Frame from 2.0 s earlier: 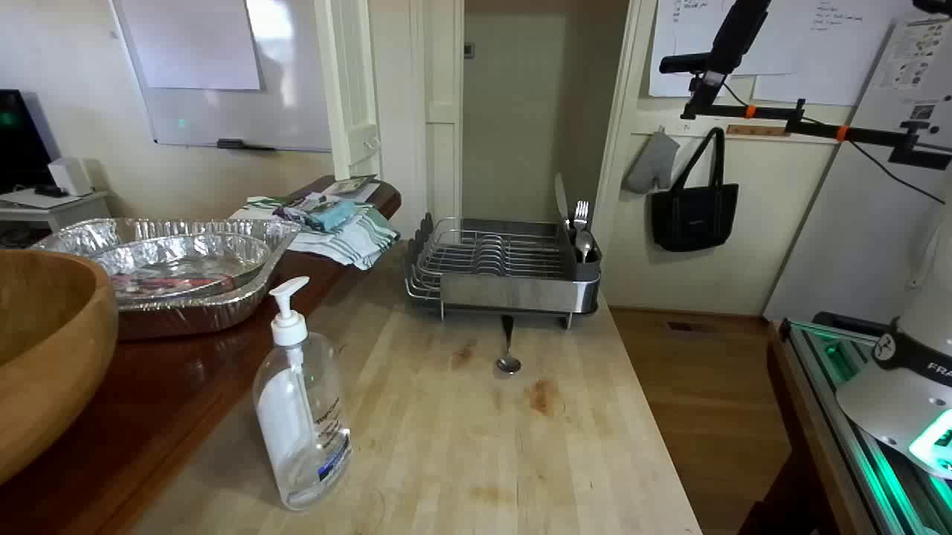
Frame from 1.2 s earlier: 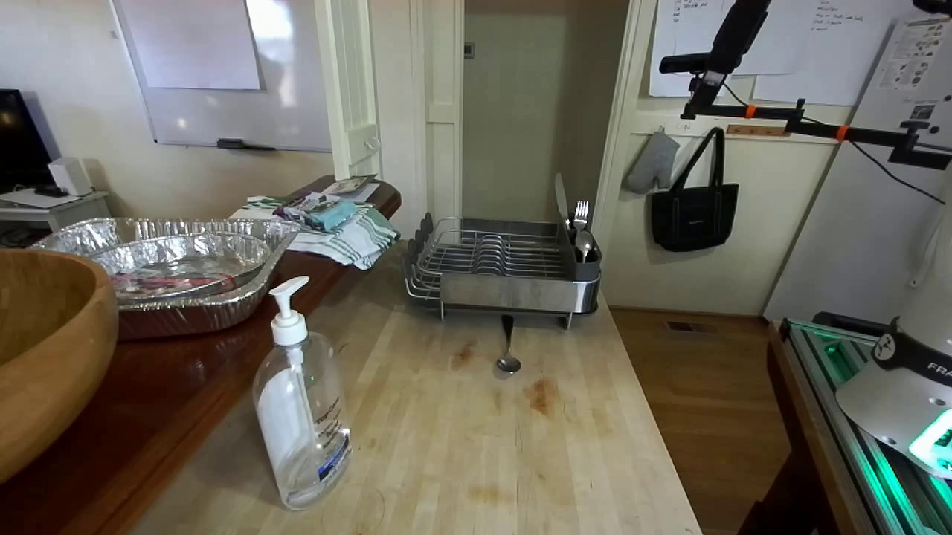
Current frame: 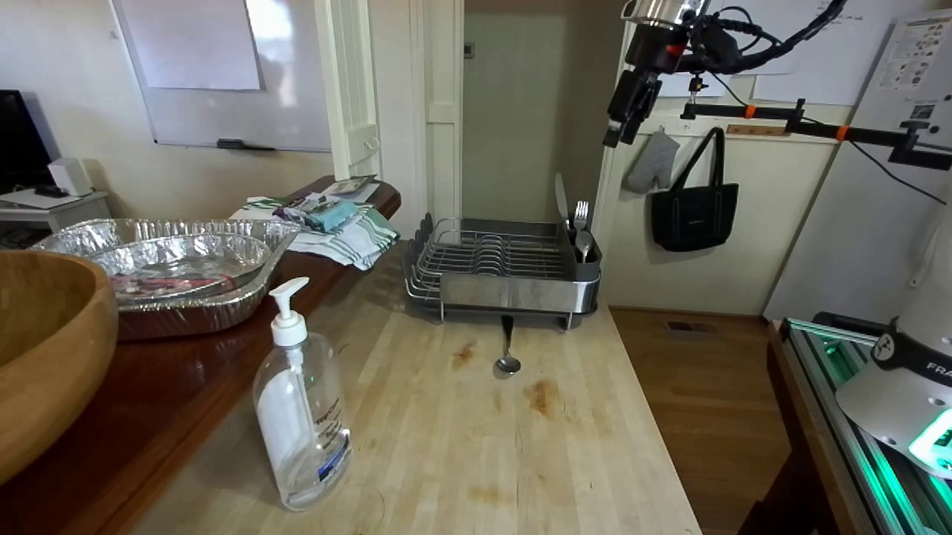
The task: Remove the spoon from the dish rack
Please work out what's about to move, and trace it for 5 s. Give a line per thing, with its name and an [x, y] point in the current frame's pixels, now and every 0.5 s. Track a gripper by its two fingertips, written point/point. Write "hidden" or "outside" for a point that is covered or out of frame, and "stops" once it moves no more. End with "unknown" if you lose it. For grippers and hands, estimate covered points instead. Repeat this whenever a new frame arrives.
gripper: [625, 143]/[610, 147] [617, 160]/[610, 168] [617, 160]/[610, 167] [614, 169]/[618, 176] [612, 191]/[622, 198] [600, 210]/[611, 213] [589, 220]/[598, 223] [582, 229]/[591, 230] stops

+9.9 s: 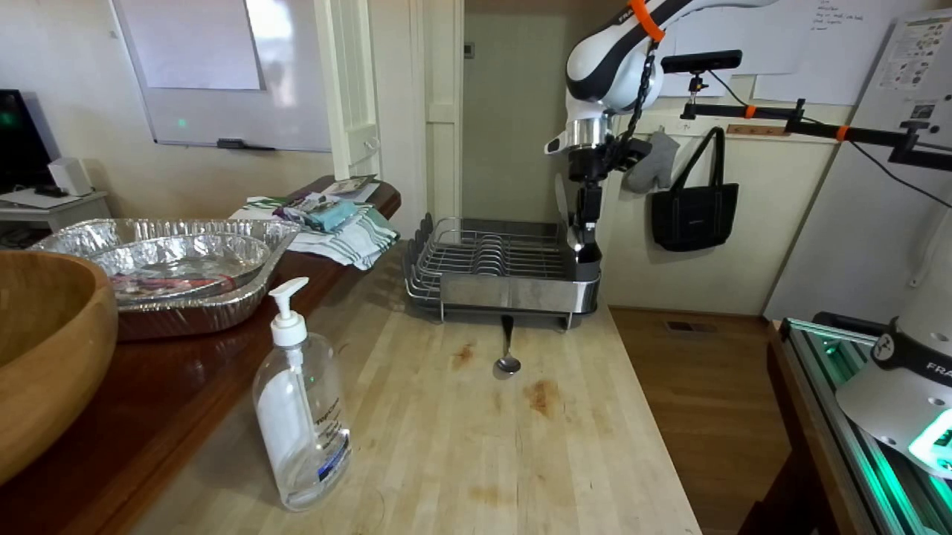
gripper: [586, 245]/[590, 244] [585, 243]/[590, 242] [585, 244]/[589, 243] [582, 244]/[584, 243] [579, 241]/[582, 241] [572, 238]/[579, 237] [567, 240]/[573, 240] stops

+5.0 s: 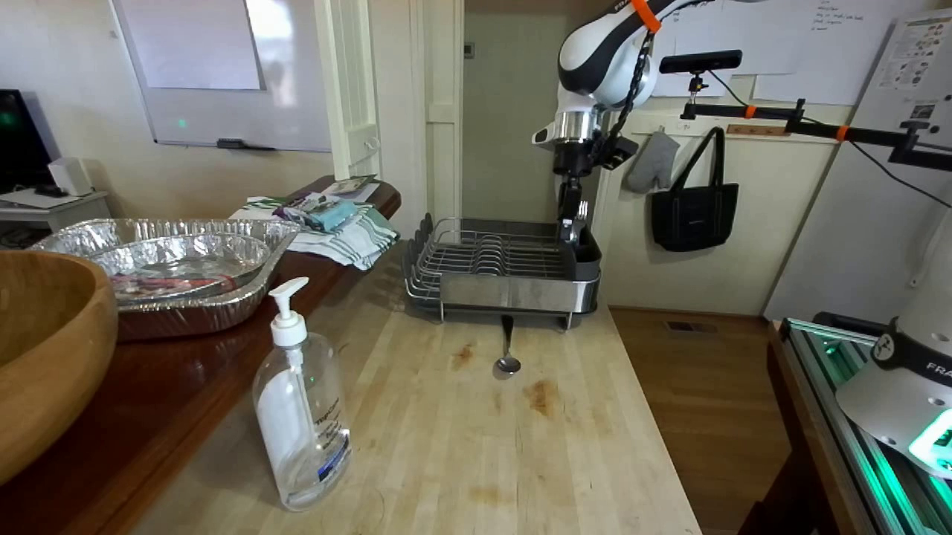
large silver spoon: [573, 256] [571, 236] [571, 210] [563, 184] [549, 185] [542, 207] [542, 242] [539, 268] [529, 290] [518, 304] [517, 320]
gripper: [565, 241]/[566, 241] [563, 222]/[564, 222] [563, 196]/[563, 196] [554, 166]/[555, 166] [540, 164]/[541, 164] [534, 194]/[537, 195] [535, 231]/[538, 232] [531, 258]/[533, 259] [517, 277]/[518, 278] [502, 294]/[504, 296] [502, 311]/[503, 314]

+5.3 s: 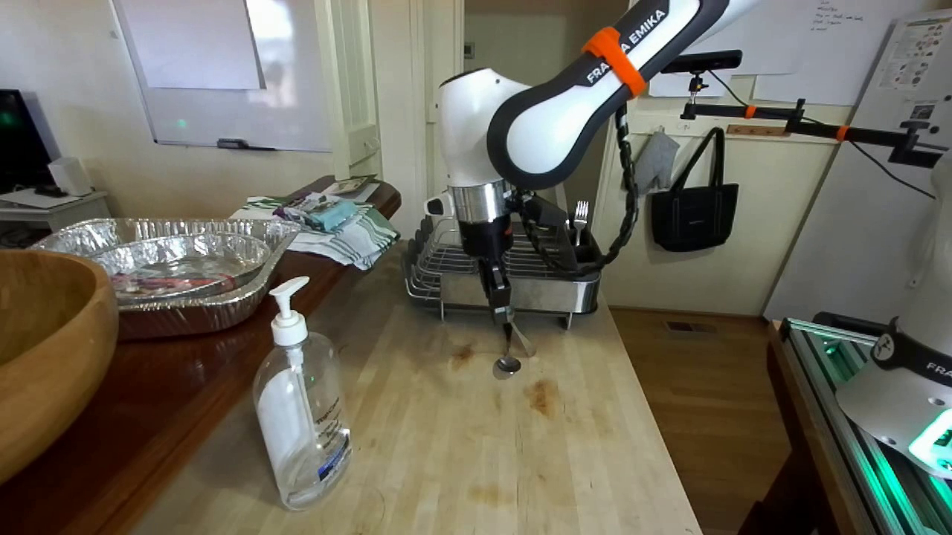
large silver spoon: [518, 331] [515, 335] [512, 338] [515, 340] [519, 341] [522, 342] [524, 341] [526, 340] [527, 340] [528, 349] [527, 357]
gripper: [499, 320]/[501, 322] [492, 326]/[494, 329] [489, 332]/[490, 335] [489, 338]/[491, 341] [495, 340]/[496, 343] [501, 344]/[502, 347] [506, 347]/[508, 350] [508, 349]/[509, 352] [509, 350]/[510, 353] [511, 355]/[514, 363] [504, 346]/[514, 370]

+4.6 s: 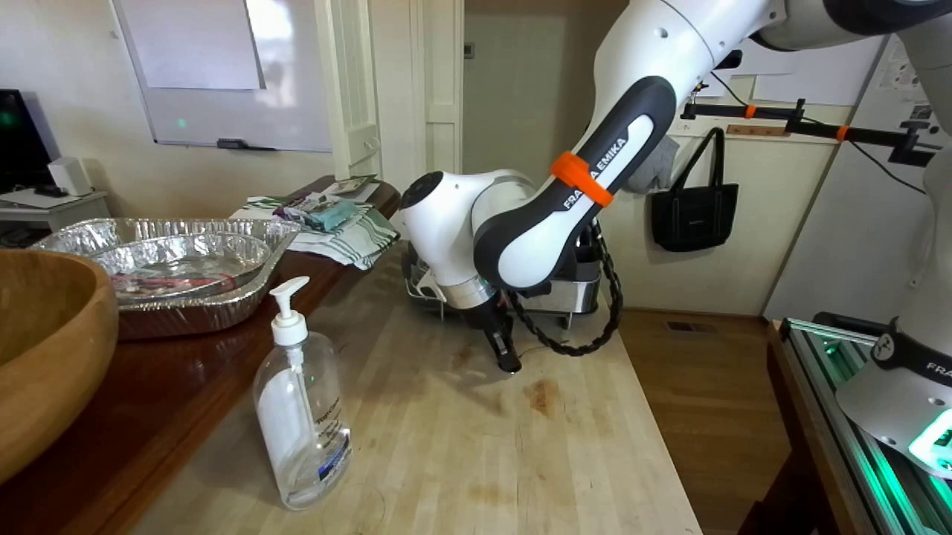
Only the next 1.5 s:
gripper: [510, 354]/[515, 366] [502, 344]/[513, 372] [486, 336]/[499, 372] [474, 298]/[478, 332]

